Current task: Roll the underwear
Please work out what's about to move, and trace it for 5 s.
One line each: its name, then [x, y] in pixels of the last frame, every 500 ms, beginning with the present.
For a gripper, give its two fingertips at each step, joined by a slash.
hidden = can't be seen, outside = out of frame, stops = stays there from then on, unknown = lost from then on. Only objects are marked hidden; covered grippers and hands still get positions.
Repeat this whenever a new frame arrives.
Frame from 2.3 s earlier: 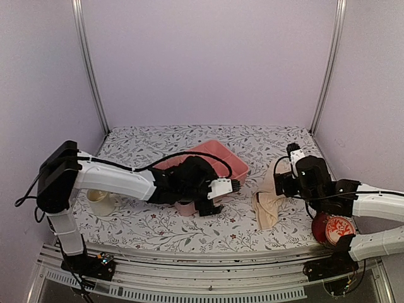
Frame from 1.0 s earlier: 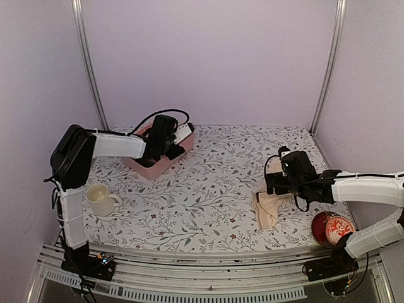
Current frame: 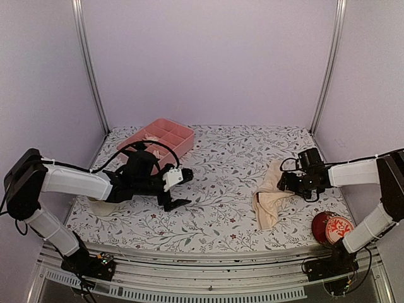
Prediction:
cream underwear: [272, 196] [245, 184] [225, 183] [220, 205] [221, 207] [220, 209] [219, 211] [219, 213] [220, 214] [220, 213] [212, 203]
robot's left gripper: [185, 176]/[191, 202] [186, 178]/[191, 203] [186, 181]/[191, 207] [188, 184]/[192, 210] [190, 185]/[193, 210] [189, 188]/[193, 213] [192, 188]/[193, 213] [212, 176]/[212, 202] [223, 188]/[220, 209] [222, 211]/[222, 212] [215, 166]/[215, 166]
robot's right gripper: [278, 185]/[296, 191] [263, 166]/[264, 166] [236, 171]/[238, 170] [215, 203]/[219, 196] [214, 209]/[215, 207] [215, 222]/[215, 221] [218, 249]/[219, 238] [233, 190]/[246, 169] [239, 179]/[255, 161] [241, 177]/[258, 160] [247, 172]/[264, 159]

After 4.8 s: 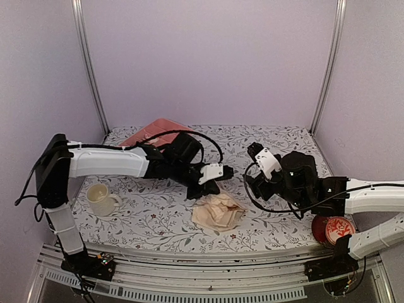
cream underwear: [218, 211] [200, 186] [199, 189] [198, 179] [196, 170] [193, 166] [197, 171] [205, 180] [205, 199] [208, 209] [210, 208]
robot's left gripper: [218, 192]/[218, 192] [210, 167]/[210, 167] [207, 154]/[207, 155] [203, 144]/[203, 144] [197, 125]/[198, 125] [192, 121]/[192, 121] [192, 122]/[193, 123] [182, 134]/[182, 134] [182, 163]/[188, 178] [195, 182]/[198, 207] [230, 202]/[227, 229]
robot's right gripper: [243, 175]/[261, 160] [235, 188]/[253, 172] [218, 208]/[233, 182] [226, 207]/[241, 182] [230, 191]/[248, 169] [226, 198]/[237, 179] [226, 187]/[232, 177] [237, 161]/[237, 161] [231, 196]/[231, 195] [240, 193]/[241, 193] [241, 193]/[241, 193]

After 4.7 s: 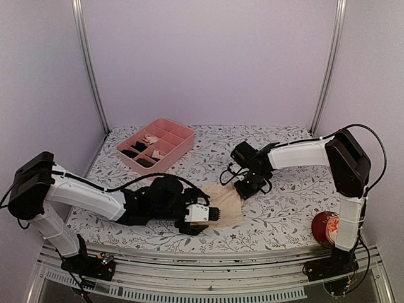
cream underwear: [210, 208] [210, 208] [210, 208] [211, 206] [211, 203] [206, 201] [197, 207] [208, 206] [217, 205] [217, 212] [217, 221]
robot's left gripper: [209, 198]/[208, 226] [236, 204]/[232, 230] [237, 211]/[235, 231] [232, 210]/[233, 221] [228, 217]/[228, 217] [207, 181]/[207, 181] [178, 171]/[178, 172] [190, 167]/[190, 167] [200, 162]/[200, 162] [191, 181]/[191, 182] [190, 209]/[190, 209]
robot's right gripper: [243, 195]/[243, 195] [240, 192]/[241, 192] [240, 192]/[240, 191] [240, 192]/[241, 192] [245, 194]/[245, 194] [250, 183]/[250, 183] [237, 189]/[238, 188] [253, 176]/[254, 176] [249, 172]/[250, 172] [245, 199]/[245, 198] [250, 215]/[250, 214]

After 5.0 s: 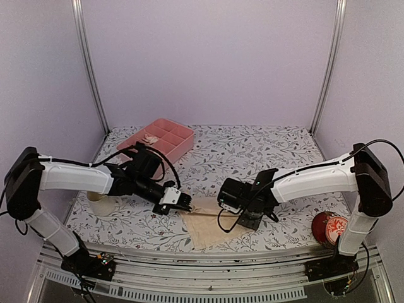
robot's left gripper: [190, 210]/[190, 210] [188, 218]/[188, 218] [190, 222]/[187, 228] [190, 222]/[180, 240] [186, 226]/[176, 249] [194, 243]/[185, 258] [200, 244]/[193, 256] [199, 245]/[195, 253] [199, 247]/[197, 252] stops
robot's right gripper: [250, 215]/[250, 215] [251, 226]/[251, 223] [256, 222]/[257, 219] [254, 222]/[260, 210] [242, 225]/[256, 217] [251, 220]/[263, 221] [244, 226]/[254, 228] [241, 226]/[250, 229] [240, 230]/[249, 233] [241, 232]/[250, 236] [240, 233]/[249, 237]

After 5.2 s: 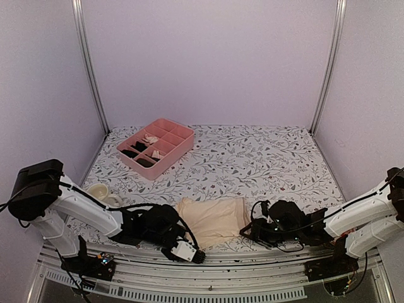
cream underwear: [215, 222] [215, 222] [215, 222] [215, 222] [215, 223] [217, 223] [218, 224] [219, 222] [226, 209] stops
robot's left gripper: [198, 249]/[198, 250] [198, 250]/[198, 250] [197, 251]/[197, 251] [197, 252]/[196, 253] [196, 228]/[183, 254] [196, 213]/[196, 215] [194, 205]/[194, 205] [195, 207]/[195, 208] [208, 182]/[209, 189] [196, 163]/[196, 190] [201, 215]/[191, 232]
robot's right gripper: [241, 232]/[249, 236] [248, 234]/[249, 234] [252, 228]/[253, 229] [252, 230]/[256, 231] [249, 204]/[265, 208] [232, 189]/[235, 189] [234, 199]/[235, 199] [239, 197]/[240, 197] [253, 185]/[254, 185] [257, 161]/[270, 161] [268, 173]/[282, 170]

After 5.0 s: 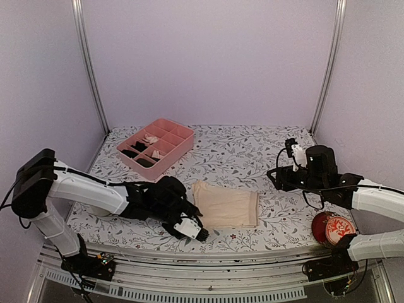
cream underwear: [225, 207] [225, 207] [225, 207] [226, 206] [228, 205] [229, 205] [230, 204] [230, 204] [230, 203] [216, 211] [211, 218]
robot's left gripper: [201, 215]/[191, 232] [203, 220]/[197, 229] [200, 225]/[200, 226] [205, 213]/[205, 213] [207, 199]/[207, 199] [204, 199]/[204, 199] [200, 197]/[200, 197] [199, 195]/[199, 196] [198, 195]/[198, 195] [184, 207]/[184, 207] [183, 206]/[183, 206]
robot's right gripper: [268, 173]/[282, 170] [267, 172]/[281, 169] [259, 179]/[273, 172] [246, 192]/[255, 184] [226, 221]/[238, 198] [230, 222]/[242, 201] [241, 220]/[249, 206] [239, 222]/[249, 204] [247, 218]/[248, 217] [235, 229]/[235, 229] [233, 238]/[234, 236]

